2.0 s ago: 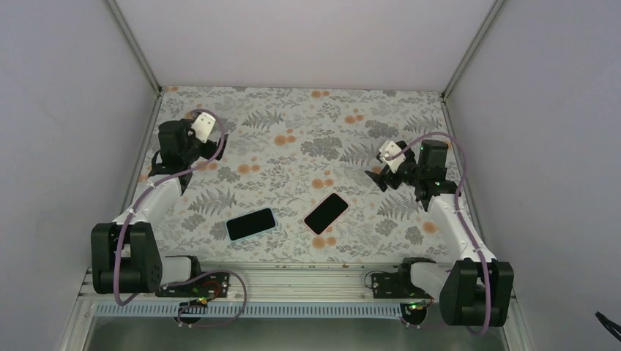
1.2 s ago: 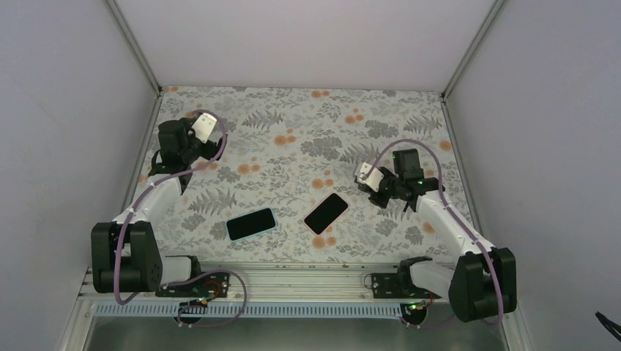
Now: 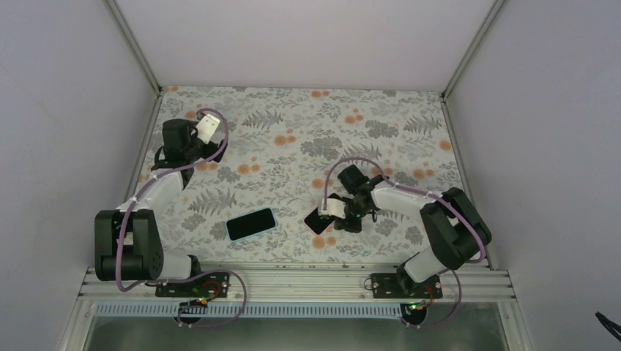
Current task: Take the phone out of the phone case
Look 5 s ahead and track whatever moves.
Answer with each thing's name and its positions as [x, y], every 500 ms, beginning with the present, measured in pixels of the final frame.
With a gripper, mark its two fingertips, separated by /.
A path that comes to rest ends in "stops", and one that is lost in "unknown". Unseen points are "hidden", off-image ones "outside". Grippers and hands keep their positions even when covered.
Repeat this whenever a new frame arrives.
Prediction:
black phone: [326, 213] [326, 212] [325, 207] [323, 206] [323, 206] [323, 204] [323, 204] [323, 202] [319, 184] [312, 169] [305, 161]
pink phone case: [326, 213] [326, 212] [325, 207] [323, 206] [323, 206] [323, 204] [323, 204] [323, 202] [319, 184] [312, 169] [305, 161]
robot's left gripper: [200, 124]/[227, 139] [199, 124]/[226, 139] [198, 123]/[225, 139] [198, 123]/[224, 139] [198, 124]/[225, 140] [200, 125]/[226, 142] [202, 128]/[227, 145] [206, 126]/[229, 144] [245, 139]/[257, 158] [280, 146]/[286, 157] [287, 148]/[290, 155]
robot's right gripper: [336, 228]/[336, 227] [316, 230]/[316, 229] [306, 217]/[306, 214] [312, 217]/[316, 188] [321, 220]/[328, 192] [326, 215]/[335, 189] [328, 221]/[337, 196] [330, 217]/[336, 198] [329, 201]/[337, 180] [317, 180]/[326, 159] [310, 175]/[319, 154]

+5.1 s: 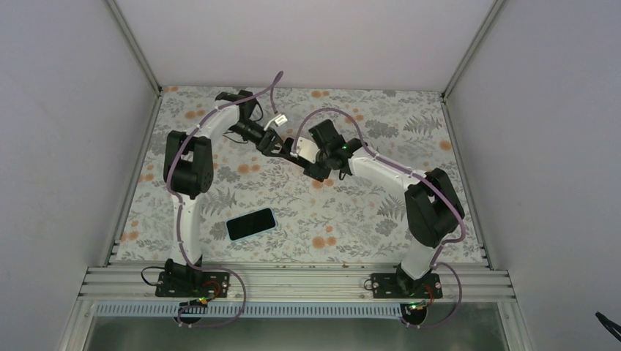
robot's left gripper: [287, 149]/[291, 156] [289, 154]/[291, 156] [289, 158]/[289, 158] [291, 157]/[291, 160] [290, 160]/[290, 163] [292, 161]/[292, 163] [293, 158]/[293, 160] [293, 156]/[293, 158] [295, 165]/[295, 168] stops
robot's right gripper: [308, 171]/[317, 150] [305, 171]/[313, 149] [307, 174]/[318, 147] [327, 175]/[335, 154] [329, 169]/[337, 151] [328, 169]/[335, 152] [330, 164]/[337, 148] [331, 160]/[338, 144] [339, 135]/[348, 119] [340, 160]/[347, 142] [333, 170]/[338, 153]

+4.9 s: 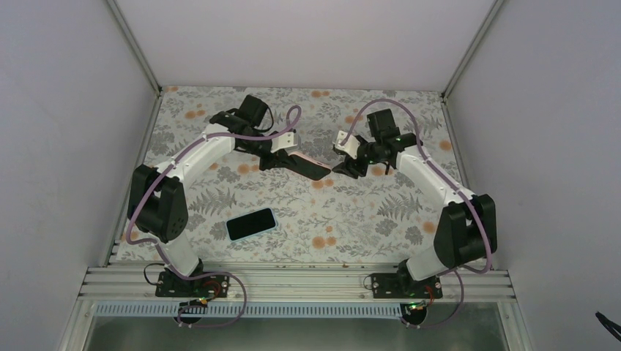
black phone: [308, 167] [307, 166] [305, 163] [302, 163] [301, 169] [300, 175] [305, 163] [315, 137] [325, 107] [327, 97] [326, 93]
pink phone case: [308, 166] [307, 165] [306, 162] [303, 162] [301, 168] [300, 174] [305, 163] [315, 137] [326, 107] [328, 97] [327, 93]
robot's left gripper: [296, 163]/[295, 166] [295, 163]/[295, 166] [295, 162]/[295, 164] [292, 161]/[292, 164] [291, 167]/[291, 170] [289, 171]/[289, 173] [292, 158]/[293, 168] [289, 114]/[295, 140] [326, 109]/[338, 140] [325, 100]/[343, 126] [316, 99]/[335, 124]
robot's right gripper: [333, 170]/[338, 153] [331, 169]/[336, 153] [330, 165]/[335, 150] [325, 164]/[330, 148] [316, 172]/[319, 156] [306, 177]/[304, 166] [307, 172]/[307, 171] [337, 130]/[338, 129] [334, 110]/[336, 109] stops

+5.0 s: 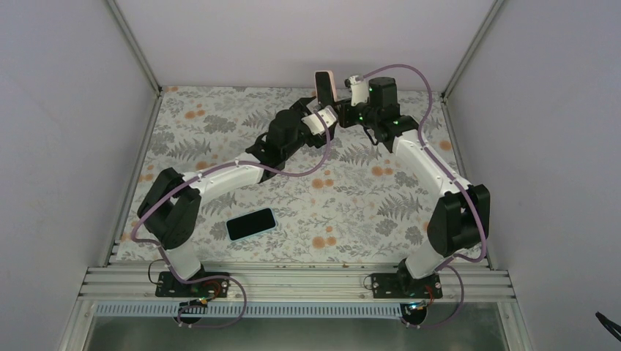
black phone: [326, 93] [327, 92] [325, 90] [326, 87] [323, 85] [317, 88] [316, 80] [319, 75] [319, 78] [294, 97] [243, 125]
pink phone case: [327, 93] [328, 92] [326, 90] [327, 87] [324, 85] [319, 88] [319, 81] [323, 77] [333, 83] [343, 105] [358, 147]
robot's left gripper: [315, 98]/[335, 123] [315, 97]/[335, 121] [317, 100]/[336, 124] [312, 96]/[333, 119] [309, 96]/[327, 115] [312, 99]/[325, 113] [311, 92]/[321, 101] [314, 93]/[318, 96] [311, 93]/[312, 94] [286, 106]/[287, 107] [233, 140]/[234, 141]
robot's right gripper: [333, 105]/[335, 105] [333, 105]/[335, 105] [332, 103]/[333, 102] [331, 101]/[333, 100] [328, 98]/[330, 97] [322, 99]/[324, 98] [319, 94]/[320, 94] [319, 91]/[320, 90] [329, 96]/[331, 95] [358, 112]/[360, 111] [365, 162]/[366, 162]

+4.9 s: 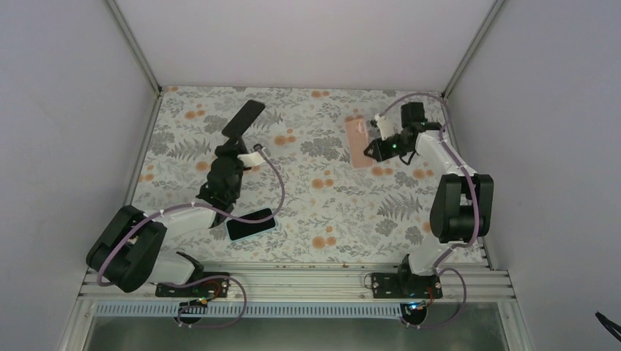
black phone: [244, 119] [238, 162] [241, 172] stops
pink phone case: [358, 142] [355, 177] stops
robot's left gripper: [238, 132]/[239, 133] [232, 170]/[232, 172] [243, 154]/[247, 181] [263, 158]/[263, 159] [264, 187]/[264, 188] [263, 198]/[263, 198] [270, 210]/[270, 210] [270, 210]/[270, 210] [271, 211]/[271, 212] [274, 213]/[274, 213] [270, 168]/[273, 189]
robot's right gripper: [366, 152]/[367, 152] [363, 185]/[364, 185] [368, 176]/[383, 172] [324, 194]/[325, 192] [293, 241]/[293, 240] [272, 243]/[272, 241] [265, 241]/[265, 240] [243, 246]/[243, 244] [231, 239]/[230, 238] [233, 227]/[233, 226] [244, 239]/[239, 217]

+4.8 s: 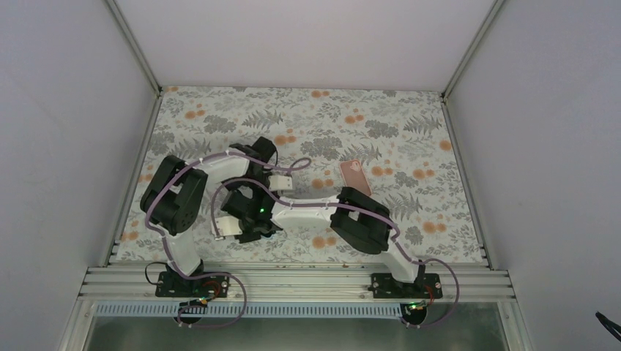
phone in light blue case: hidden [253, 223] [254, 221] [255, 220] [257, 216] [256, 217] [260, 207] [263, 178] [260, 171] [256, 168] [260, 152]
robot's left gripper: [275, 199]/[275, 208] [246, 135]/[256, 159] [208, 118]/[230, 140] [187, 129]/[213, 146] [190, 138]/[215, 155] [194, 142]/[218, 159] [201, 148]/[224, 165] [229, 165]/[241, 174] [244, 160]/[250, 166] [247, 166]/[248, 166] [250, 151]/[251, 152]
robot's right gripper: [238, 231]/[236, 224] [249, 246]/[244, 214] [255, 241]/[259, 210] [257, 229]/[265, 200] [261, 226]/[268, 198] [265, 231]/[268, 205] [266, 227]/[269, 203] [271, 190]/[278, 166] [264, 181]/[272, 158] [264, 179]/[273, 156] [292, 176]/[304, 150]

